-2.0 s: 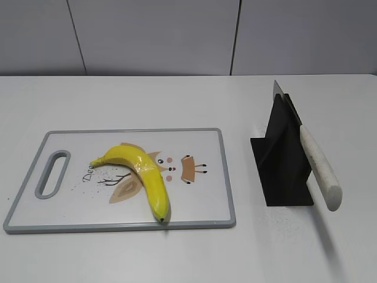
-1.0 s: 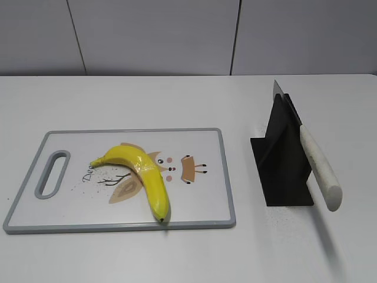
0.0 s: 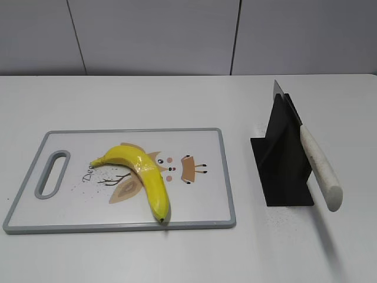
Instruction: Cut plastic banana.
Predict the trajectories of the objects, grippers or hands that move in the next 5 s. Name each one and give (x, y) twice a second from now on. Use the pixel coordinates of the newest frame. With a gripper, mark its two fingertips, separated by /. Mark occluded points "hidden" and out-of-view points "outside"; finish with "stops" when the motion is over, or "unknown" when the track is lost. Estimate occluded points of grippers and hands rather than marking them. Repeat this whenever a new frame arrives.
white-handled kitchen knife: (303, 140) (303, 140) (303, 140) (304, 140) (305, 140) (315, 127) (307, 91) (269, 52) (211, 67) (169, 99) (152, 107)
robot's left gripper: outside outside outside outside outside outside outside outside outside (71, 73)/(71, 106) (97, 109)/(96, 126)
robot's right gripper: outside outside (316, 166)/(362, 163) (298, 179)/(337, 178) (307, 185)/(319, 185) (316, 163)/(329, 164) (342, 125)/(355, 126) (297, 69)/(308, 66) (238, 84)/(243, 78) (214, 108)/(213, 100) (203, 105)/(202, 98)

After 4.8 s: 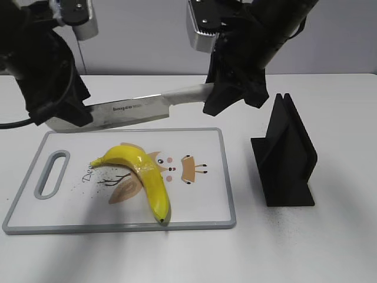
white-handled kitchen knife: (153, 107) (150, 107) (151, 107) (152, 106) (163, 98) (186, 80) (211, 64) (273, 67) (298, 79) (302, 96) (306, 111)
robot's left gripper: (92, 97)/(91, 126) (97, 122)/(97, 123) (110, 180)/(110, 181) (105, 156)/(105, 157) (95, 121)/(95, 123) (81, 72)/(97, 103) outside outside outside outside outside
robot's right gripper: (206, 109)/(204, 101) (201, 118)/(200, 111) (208, 169)/(207, 163) (209, 138)/(208, 131) (209, 112)/(208, 104) (219, 110)/(219, 103) (227, 80)/(235, 77) (268, 72)/(279, 73) (316, 104)/(328, 106) (313, 131)/(324, 132) (305, 139)/(316, 141)

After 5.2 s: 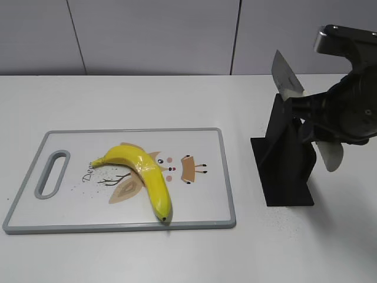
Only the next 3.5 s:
white-handled kitchen knife: (306, 109) (312, 108) (305, 129) (303, 137) stops
robot's right gripper: (306, 134)/(317, 136) (311, 134)/(322, 136) (307, 154)/(318, 155) (299, 144)/(345, 146) outside outside outside outside

